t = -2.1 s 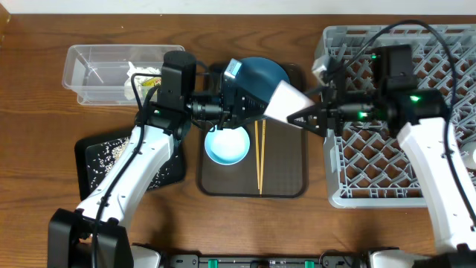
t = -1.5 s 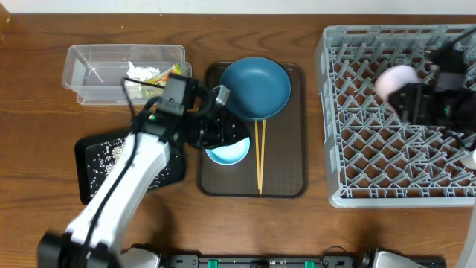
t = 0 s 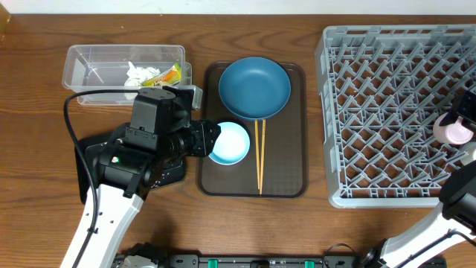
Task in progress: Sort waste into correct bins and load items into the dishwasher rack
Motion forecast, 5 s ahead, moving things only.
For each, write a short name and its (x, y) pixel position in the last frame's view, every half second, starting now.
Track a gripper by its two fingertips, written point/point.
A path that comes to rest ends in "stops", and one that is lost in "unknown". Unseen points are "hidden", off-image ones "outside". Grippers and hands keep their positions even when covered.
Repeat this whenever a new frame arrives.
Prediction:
pale pink cup: (453, 129) (446, 131) (439, 133) (433, 135) stops
dark blue plate: (254, 88) (254, 88) (254, 88) (254, 88) (254, 88) (254, 88) (254, 88) (279, 57) (340, 22) (429, 15) (470, 38)
robot's left gripper: (207, 130)/(219, 130) (207, 130)/(219, 130) (205, 131)/(220, 131) (181, 150)/(207, 148) (178, 150)/(207, 148) stops
robot's right gripper: (446, 125)/(468, 137) (427, 130)/(459, 150) (439, 113)/(474, 137) (374, 66)/(409, 77) (277, 70)/(312, 67) (276, 93)/(300, 95) (285, 99)/(290, 99) (292, 86)/(292, 86) outside outside outside

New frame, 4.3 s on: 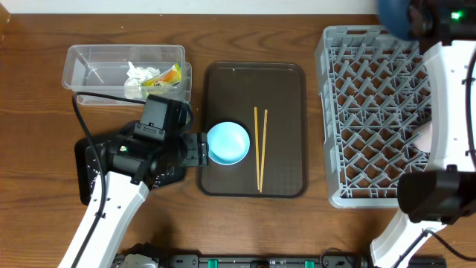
dark blue plate: (405, 6) (465, 30) (475, 46) hidden hidden hidden (461, 54) stops
small light blue bowl: (227, 143) (227, 143) (227, 143) (227, 143) (227, 143) (227, 143) (227, 143) (227, 143) (227, 143) (248, 123) (271, 87)
robot's left gripper: (178, 150)/(207, 148) (177, 152)/(206, 150) (177, 152)/(207, 149) (178, 151)/(207, 147) (178, 151)/(207, 147) (178, 151)/(207, 147) (163, 161)/(193, 154) (145, 169)/(174, 155) stops
robot's right gripper: outside outside outside outside (463, 62)/outside (454, 27)/outside (320, 66)/(350, 51) (250, 120)/(268, 107) (245, 141)/(252, 136) (252, 126)/(252, 126) (346, 42)/(346, 42)

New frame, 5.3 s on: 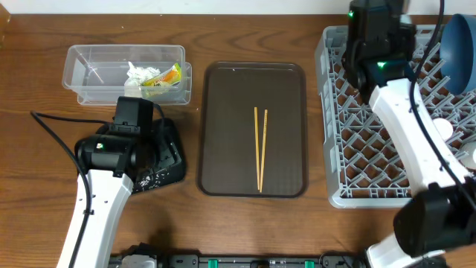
small light blue bowl: hidden (411, 51) (401, 61) (390, 70) (383, 76) stops
wooden chopstick: (263, 151) (263, 151) (263, 151) (263, 151) (263, 151) (263, 151) (263, 151) (263, 151) (265, 151) (270, 152) (277, 151)
robot's right gripper: (413, 29)/(413, 29) (426, 51)/(426, 51) (428, 53)/(428, 53) (385, 63)/(397, 59) (362, 69)/(390, 63) (285, 90)/(313, 86) (254, 138)/(276, 135) (262, 142)/(283, 141) (263, 146)/(284, 146) (270, 147)/(278, 147) (278, 146)/(278, 146)

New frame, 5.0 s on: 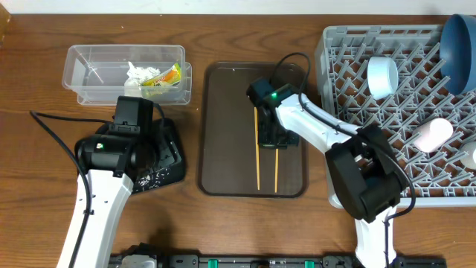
wooden chopstick: (277, 151) (292, 135) (320, 135) (344, 135) hidden hidden hidden hidden hidden hidden hidden
wooden chopstick: (257, 148) (257, 148) (257, 148) (257, 148) (257, 148) (257, 148) (257, 148) (260, 147) (272, 139) (284, 131) (329, 120)
robot's right gripper: (278, 146)/(278, 146) (294, 126)/(294, 126) (346, 116)/(346, 116) (342, 130)/(342, 130) (338, 133)/(355, 131) (320, 99)/(340, 96) (256, 135)/(275, 130) (259, 147)/(275, 145) (275, 147)/(277, 146) (276, 144)/(276, 144) (345, 110)/(345, 110)

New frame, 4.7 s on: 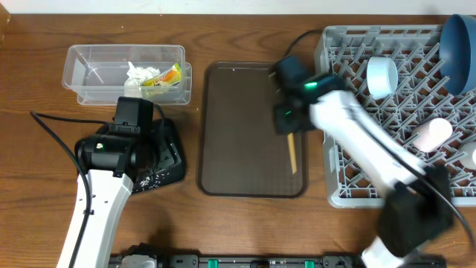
wooden chopstick: (289, 128) (355, 114) (341, 134) (341, 139) stops
robot's left gripper: (144, 170)/(172, 156) (144, 170)/(172, 156) (144, 170)/(172, 156) (144, 171)/(172, 156) (162, 152)/(193, 146) (154, 176)/(186, 173) (133, 174)/(172, 171) (126, 180)/(167, 177) stops
robot's right gripper: (293, 123)/(293, 123) (354, 116)/(354, 116) (341, 133)/(342, 133) (338, 133)/(345, 133) (327, 109)/(346, 106) (322, 115)/(356, 115) (332, 137)/(370, 134) (332, 168)/(369, 166) (333, 170)/(370, 168) (344, 153)/(386, 147) (340, 151)/(382, 144)

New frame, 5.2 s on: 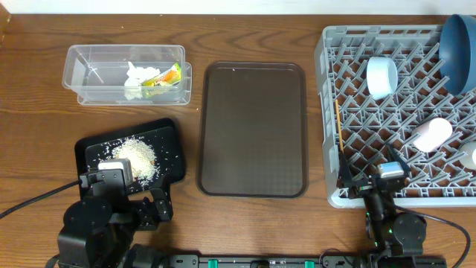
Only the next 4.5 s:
robot's left gripper: (125, 180)/(167, 177) (125, 180)/(167, 177) (125, 180)/(167, 177) (125, 181)/(167, 178) (130, 184)/(169, 178) (132, 162)/(168, 157) (135, 154)/(171, 150) stops

